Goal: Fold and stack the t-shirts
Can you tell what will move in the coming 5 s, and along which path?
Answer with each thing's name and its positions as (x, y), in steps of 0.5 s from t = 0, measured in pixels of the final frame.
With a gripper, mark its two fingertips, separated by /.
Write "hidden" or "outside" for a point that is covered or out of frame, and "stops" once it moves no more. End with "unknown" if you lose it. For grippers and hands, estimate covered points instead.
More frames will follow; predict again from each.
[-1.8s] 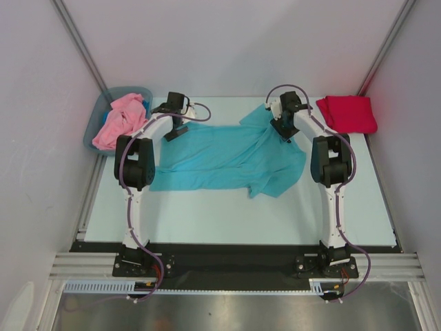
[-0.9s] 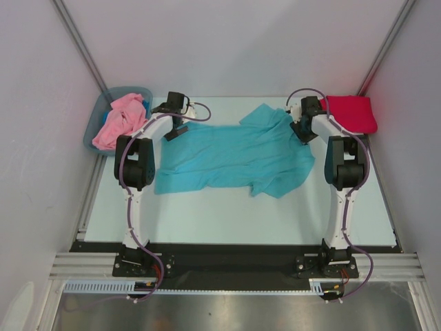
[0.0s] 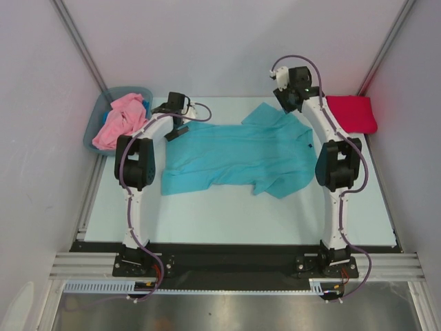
robot's left gripper: (156, 118)/(166, 135) (158, 119)/(167, 137) (158, 119)/(168, 137) (158, 119)/(168, 137) (161, 119)/(170, 138) (162, 119)/(171, 137) (165, 116)/(174, 134) (188, 115)/(188, 115) (196, 123)/(196, 123) (195, 127)/(195, 127) (175, 128)/(175, 128)
robot's right gripper: (286, 109)/(293, 105) (276, 120)/(276, 120) (269, 120)/(269, 120) (269, 118)/(269, 118) (280, 111)/(280, 111) (297, 111)/(298, 110) (276, 116)/(287, 106) (281, 117)/(294, 106) (298, 125)/(311, 114) (299, 119)/(312, 107) (296, 117)/(310, 106)

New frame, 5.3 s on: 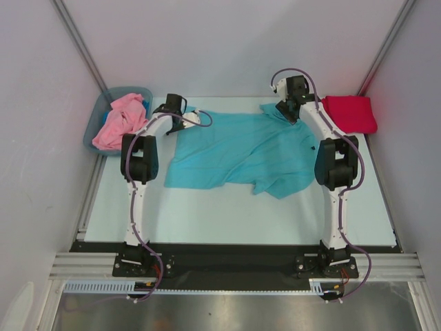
robot's left gripper: (167, 129)/(167, 129) (179, 122)/(179, 122) (191, 114)/(191, 114) (191, 120)/(191, 120) (187, 119)/(187, 119) (183, 123)/(183, 123) (175, 126)/(175, 126) (161, 125)/(161, 126) (163, 116)/(166, 132) (183, 149)/(181, 169) (183, 168)/(179, 190)
robot's right gripper: (296, 119)/(309, 107) (297, 119)/(310, 107) (296, 119)/(310, 108) (296, 120)/(309, 108) (295, 121)/(308, 109) (294, 121)/(307, 109) (292, 121)/(305, 109) (291, 121)/(303, 110) (293, 154)/(300, 138) (284, 172)/(287, 156) (287, 179)/(289, 165)

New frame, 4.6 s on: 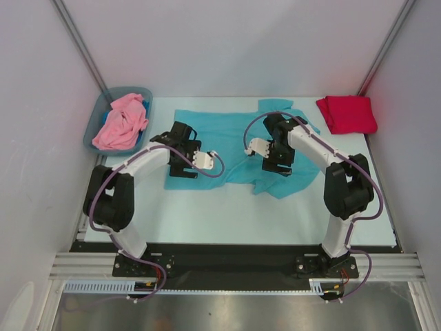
robot's left gripper: (184, 152)/(181, 173) (183, 172)/(179, 193) (184, 171)/(181, 192) (183, 183)/(183, 183) (178, 170)/(178, 170) (179, 164)/(179, 164) (179, 163)/(179, 163) (179, 163)/(179, 163) (179, 163)/(179, 163) (177, 166)/(177, 166) (170, 178)/(170, 178)
robot's right gripper: (285, 175)/(287, 160) (287, 179)/(289, 165) (286, 179)/(290, 165) (287, 178)/(291, 163) (280, 188)/(282, 174) (272, 203)/(274, 191) (275, 207)/(277, 196) (275, 200)/(277, 192) (277, 196)/(277, 196) (287, 189)/(287, 189) (300, 192)/(300, 192)

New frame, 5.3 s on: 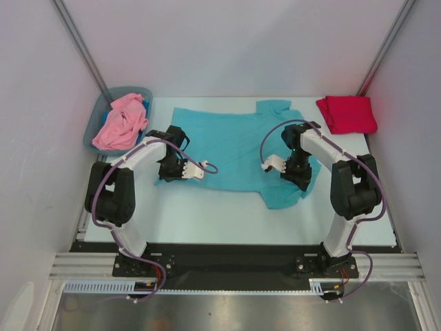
robot's right gripper: (304, 190)/(304, 190) (307, 191)/(307, 188) (305, 195)/(306, 187) (299, 192)/(299, 192) (299, 184)/(299, 184) (299, 158)/(299, 156) (296, 163)/(299, 154) (287, 183)/(288, 174) (284, 187)/(284, 177) (285, 188)/(285, 182) (284, 180)/(284, 180)

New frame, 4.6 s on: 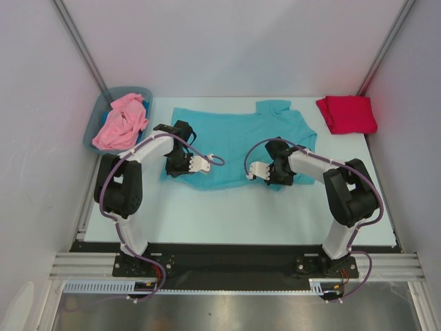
robot's right gripper: (284, 184)/(284, 183) (282, 172)/(282, 172) (275, 166)/(275, 166) (262, 155)/(263, 154) (272, 159)/(274, 147) (286, 157)/(290, 145) (282, 160)/(286, 152) (285, 153)/(290, 147) (282, 160)/(287, 154) (283, 162)/(288, 157) (283, 159)/(284, 158)

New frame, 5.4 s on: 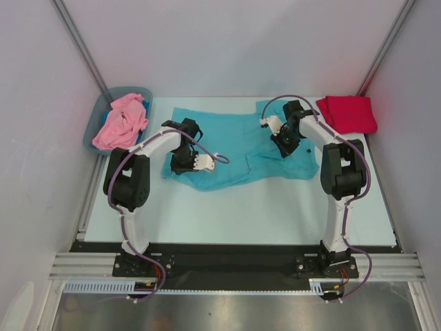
robot's left gripper: (179, 175)/(179, 175) (173, 178)/(173, 179) (171, 178)/(169, 184) (168, 190)/(167, 194) (167, 190)/(167, 195) (163, 188)/(163, 193) (161, 191)/(161, 194) (161, 192)/(161, 192) (162, 189)/(162, 189) (166, 161)/(166, 161) (159, 156)/(159, 156)
robot's right gripper: (283, 156)/(283, 156) (283, 156)/(283, 156) (283, 156)/(283, 156) (284, 154)/(284, 154) (284, 150)/(284, 150) (284, 148)/(284, 148) (284, 148)/(284, 148) (284, 147)/(284, 147) (283, 147)/(283, 147) (284, 145)/(284, 145) (296, 146)/(296, 146)

